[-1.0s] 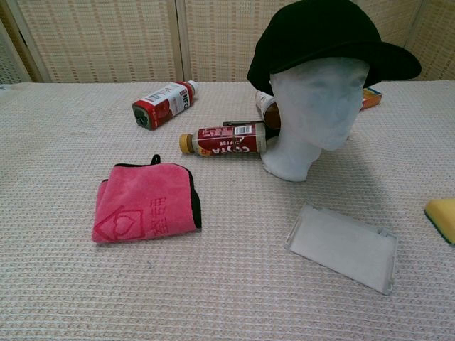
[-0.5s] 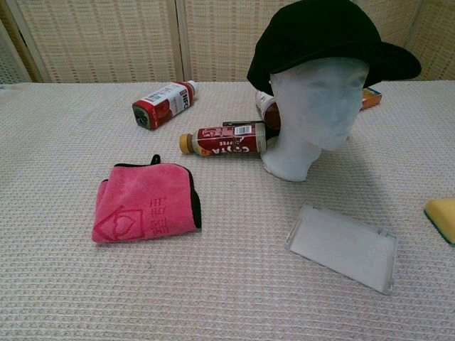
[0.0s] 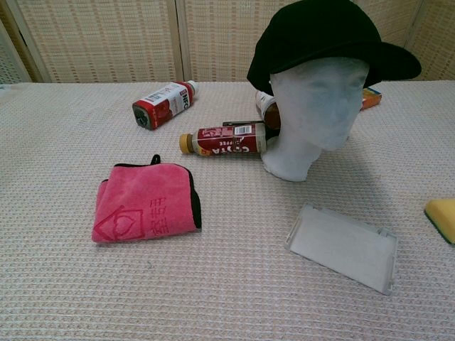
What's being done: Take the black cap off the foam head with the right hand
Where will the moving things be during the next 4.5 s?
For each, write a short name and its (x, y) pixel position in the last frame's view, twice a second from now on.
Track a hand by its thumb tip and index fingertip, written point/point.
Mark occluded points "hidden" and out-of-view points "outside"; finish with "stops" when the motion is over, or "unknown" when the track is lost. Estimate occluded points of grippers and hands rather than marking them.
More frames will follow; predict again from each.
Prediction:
black baseball cap: (329, 44) (329, 44) (329, 44) (328, 44) (324, 31) (324, 21) (352, 16) (410, 50) (407, 109) (400, 130)
black robot hand: outside (454, 89)/(436, 18) (392, 84)/(370, 41) (365, 60)/(357, 20) (354, 24)/(349, 0) (355, 0)/(352, 0) outside (447, 32)/(436, 13) (439, 116)/(421, 72) (417, 168)/(384, 91)

